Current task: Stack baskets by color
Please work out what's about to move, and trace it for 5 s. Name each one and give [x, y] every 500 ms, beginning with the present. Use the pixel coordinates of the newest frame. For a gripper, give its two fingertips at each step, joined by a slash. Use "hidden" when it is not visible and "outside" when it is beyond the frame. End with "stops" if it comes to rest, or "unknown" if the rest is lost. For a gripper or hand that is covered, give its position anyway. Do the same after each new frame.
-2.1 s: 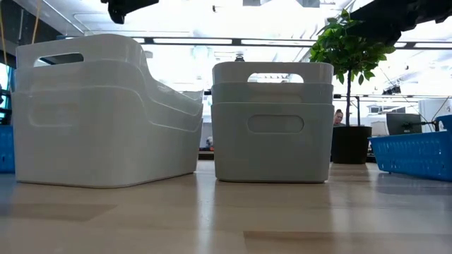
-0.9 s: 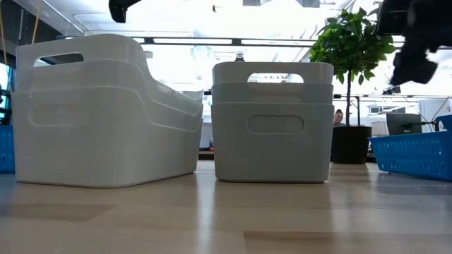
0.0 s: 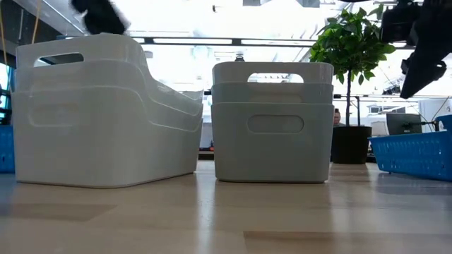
blue perforated basket: [11, 150] [11, 150] [11, 150] [11, 150] [55, 108] [165, 32] [238, 8] [246, 16] [253, 23] [268, 29] [295, 34]
robot's left gripper: [128, 28]/[126, 15] [55, 106]/[46, 107] [47, 120]/[37, 119] [38, 134]/[38, 134] [82, 78]/[82, 78] [160, 6]/[160, 6] outside [233, 27]/[233, 27] [239, 24]/[239, 24] [238, 24]/[238, 24] [244, 22]/[251, 17]
robot's right gripper: [410, 81]/[403, 96] [400, 83]/[395, 96] [397, 84]/[391, 95] [397, 84]/[391, 95] [371, 62]/[366, 75] [346, 15]/[341, 34] outside/[310, 10] [284, 23]/[296, 33] [272, 35]/[287, 43] [274, 36]/[281, 39] [284, 38]/[284, 38]

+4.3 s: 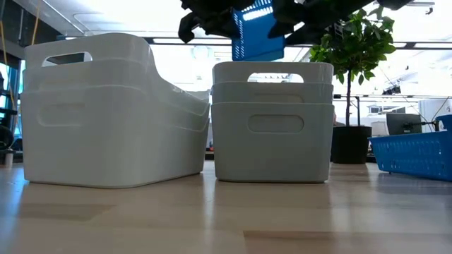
blue perforated basket: [258, 27] [284, 32] [310, 38] [337, 47] [365, 62] [392, 77] [408, 91] [405, 102] [392, 107] [387, 104] [386, 100]
robot's left gripper: [238, 24]/[238, 24] [242, 23]/[244, 22] [244, 3]/outside outside outside outside outside outside outside stops
robot's right gripper: [269, 34]/[282, 40] [280, 38]/[281, 38] [305, 35]/[305, 35] [369, 64]/[369, 64] [421, 77]/[421, 77] outside [439, 91]/[439, 91] [434, 94]/[434, 94] [413, 101]/[413, 101] [412, 96]/[412, 96] [410, 98]/[410, 98]

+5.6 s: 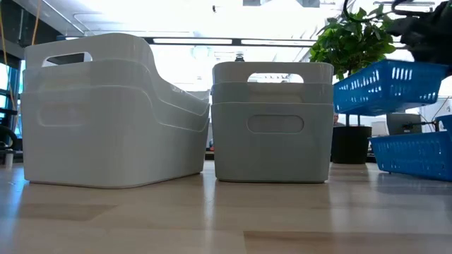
blue perforated basket: [387, 88] [410, 85] [422, 100] [422, 106] [411, 113] [402, 118] [396, 126] [398, 146] [398, 150] stops
blue perforated basket: [420, 156] [420, 156] [420, 156] [420, 156] [415, 156] [406, 155] [399, 155] stops
robot's right gripper: [412, 94]/[412, 94] [450, 92]/[450, 92] outside outside outside [441, 116]/[441, 116] [425, 119]/[425, 119] [415, 117]/[427, 118] [392, 99]/[416, 103] [353, 63]/[364, 73] [311, 31]/[311, 51]

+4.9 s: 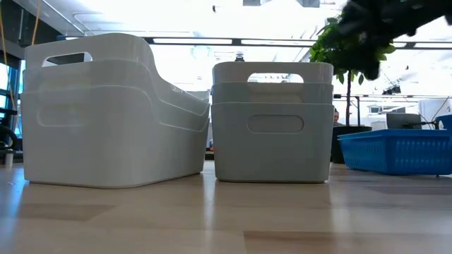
blue perforated basket: [448, 131] [448, 131] [448, 131] [448, 131] [448, 131] [448, 131] [448, 131] [447, 104] [447, 78] [421, 54] [358, 34]
robot's right gripper: [319, 46]/[322, 65] [307, 9]/[304, 27] [307, 8]/[304, 26] [314, 22]/[309, 43] [392, 38]/[373, 70] outside/[439, 92] outside outside outside outside outside

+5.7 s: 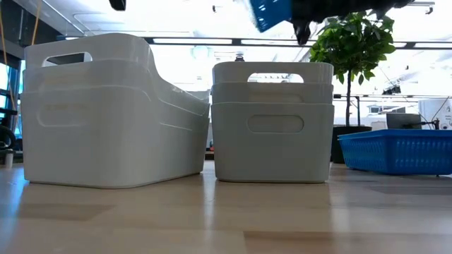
blue perforated basket: [270, 6] [279, 3] [292, 17] [353, 60] [392, 98] [399, 113] [401, 123] [404, 133] [405, 144] stops
robot's right gripper: [266, 9]/[266, 9] outside [294, 21]/[294, 21] [353, 52]/[353, 52] [373, 87]/[373, 87] [373, 105]/[373, 105] [375, 121]/[375, 121] [374, 121]/[374, 121] [371, 119]/[361, 120] [359, 94]/[350, 99] [321, 20]/[317, 37]

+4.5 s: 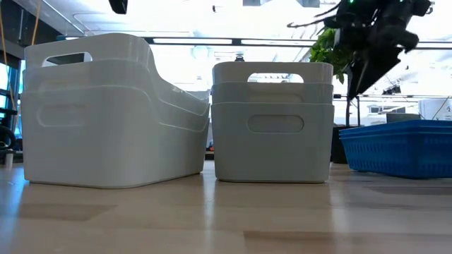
robot's left gripper: outside outside outside outside outside [107, 5]/[107, 5] [111, 40]/[111, 40] stops
robot's right gripper: [359, 94]/[350, 99] [321, 20]/[317, 37] outside/[307, 14] [312, 6]/[311, 8] [311, 8]/[311, 8] [311, 8]/[311, 8] [311, 8]/[311, 8] [325, 16]/[325, 16] [358, 19]/[358, 19] [359, 43]/[359, 43] [357, 58]/[357, 58]

